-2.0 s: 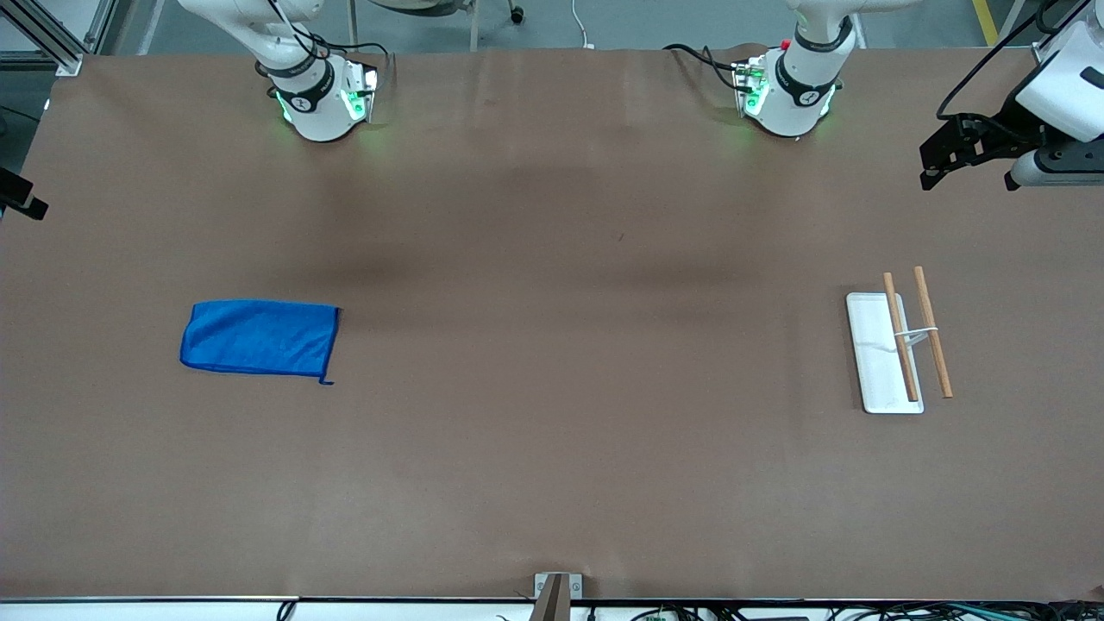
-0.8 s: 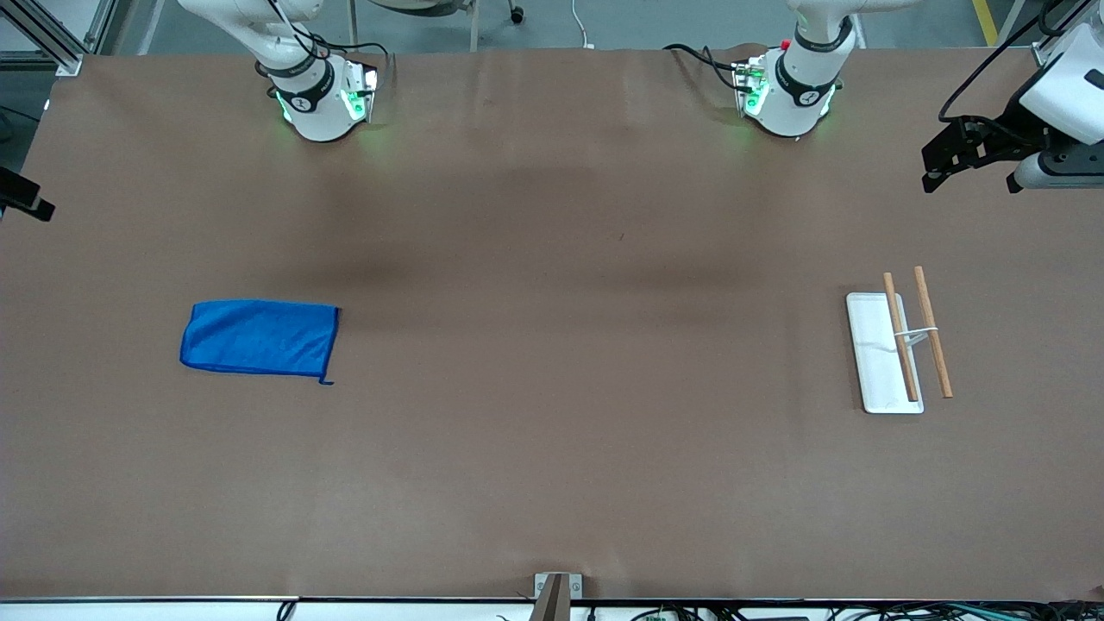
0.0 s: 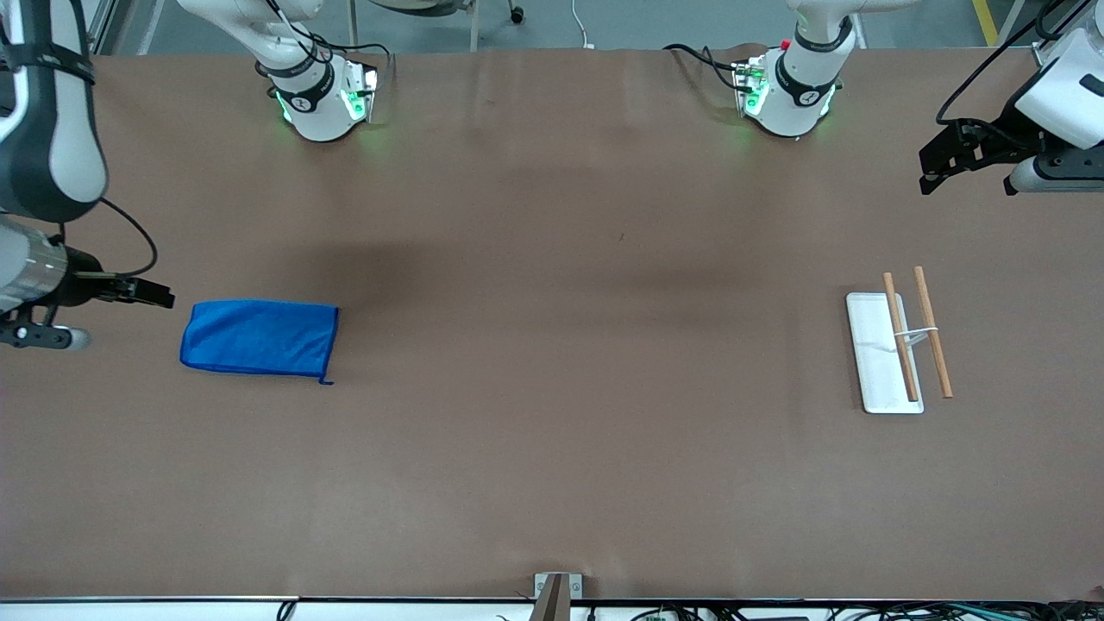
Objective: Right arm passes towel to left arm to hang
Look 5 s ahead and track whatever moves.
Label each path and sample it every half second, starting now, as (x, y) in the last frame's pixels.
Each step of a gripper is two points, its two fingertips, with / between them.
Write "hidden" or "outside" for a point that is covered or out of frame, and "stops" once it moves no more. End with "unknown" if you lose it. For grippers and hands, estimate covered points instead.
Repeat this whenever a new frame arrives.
blue towel: (260, 338) (260, 338) (260, 338) (260, 338) (260, 338) (261, 338) (267, 328) (356, 319) (469, 309) (560, 284) (626, 245)
robot's left gripper: (925, 189)/(1001, 190) (924, 188)/(1000, 189) (921, 188)/(997, 189) (921, 189)/(997, 190) (921, 189)/(997, 190) (920, 189)/(996, 190) (906, 190)/(981, 194) (805, 203)/(863, 223) (749, 265)/(778, 294) (709, 270)/(716, 289) (699, 261)/(691, 271)
robot's right gripper: (114, 296)/(169, 302) (179, 315)/(226, 320) (213, 334)/(257, 338) (224, 331)/(265, 335) (232, 332)/(265, 335) (244, 335)/(259, 336) (241, 323)/(243, 324) (282, 307)/(284, 308) (436, 307)/(437, 307) (585, 269)/(586, 269) (647, 231)/(647, 230)

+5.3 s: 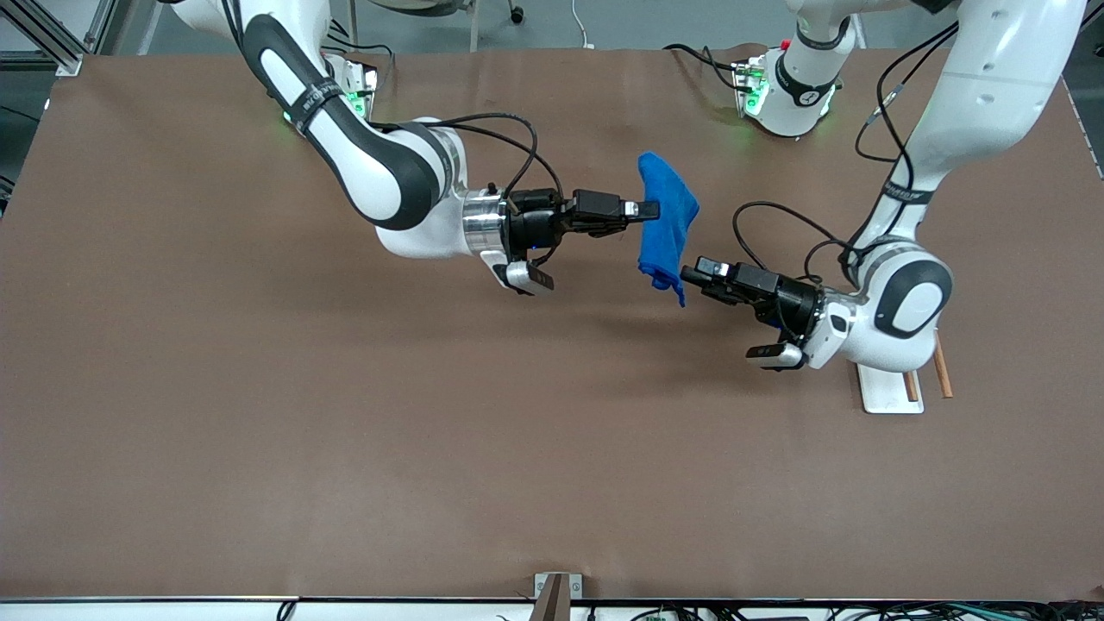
blue towel: (666, 221) (669, 220) (671, 219) (673, 221) (677, 229) (677, 257) (729, 318) (778, 345) (826, 338) (882, 332) (918, 330)
robot's left gripper: (697, 262)/(682, 270) (698, 262)/(679, 268) (695, 260)/(673, 267) (686, 261)/(665, 269) (683, 269)/(681, 269) (706, 286)/(704, 287) (731, 309)/(730, 308) (802, 331)/(803, 331) (875, 322)/(877, 321) (937, 316)/(940, 315) (992, 309)/(995, 308)
robot's right gripper: (664, 210)/(664, 209) (673, 202)/(672, 202) (675, 203)/(675, 202) (675, 206)/(675, 205) (676, 206)/(676, 205) (667, 227)/(664, 218) (546, 320)/(547, 306) (446, 352)/(452, 337) (320, 344)/(329, 327) (208, 317)/(237, 307) (93, 286)/(147, 288)

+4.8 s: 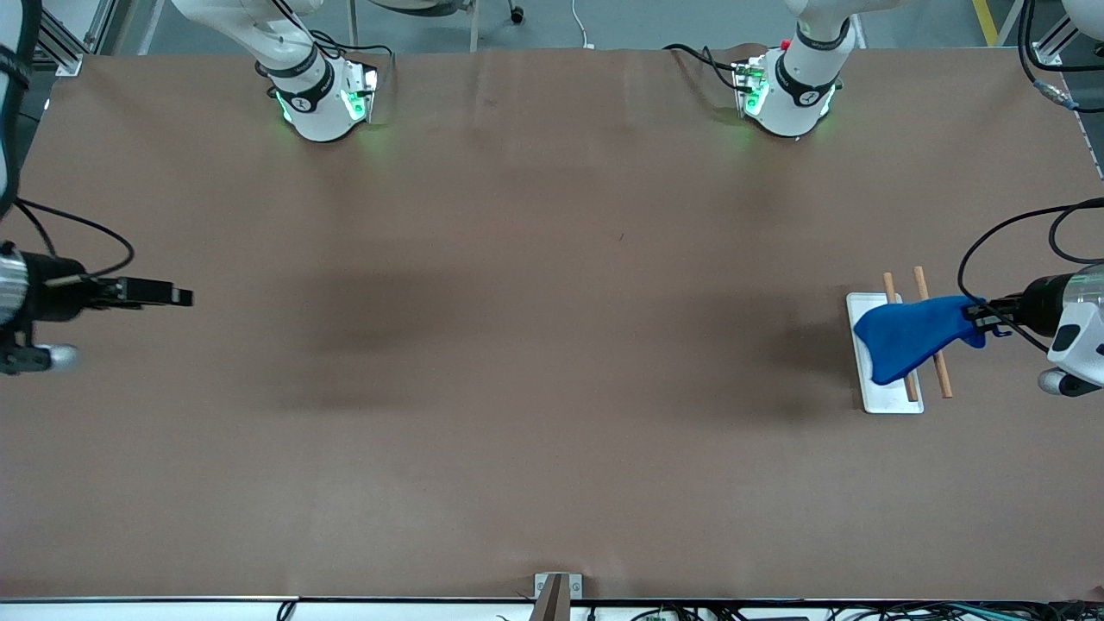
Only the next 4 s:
blue towel: (911, 333) (927, 330) (940, 331) (940, 335) (926, 335) (912, 336) stops
robot's left gripper: (966, 313)/(968, 312) (1023, 306)/(1026, 306) (1029, 326)/(1032, 326) (1038, 337)/(1045, 336) (1021, 344)/(1066, 341) (1021, 330)/(1093, 327) (1017, 275)/(1097, 267) (1006, 212)/(1093, 206) (964, 202)/(1046, 200)
robot's right gripper: (143, 301)/(189, 298) (44, 266)/(102, 270) (18, 227)/(82, 239) outside/(22, 234) outside/(26, 215) outside/(42, 229) outside/(34, 225) outside/(42, 219) outside/(45, 218)

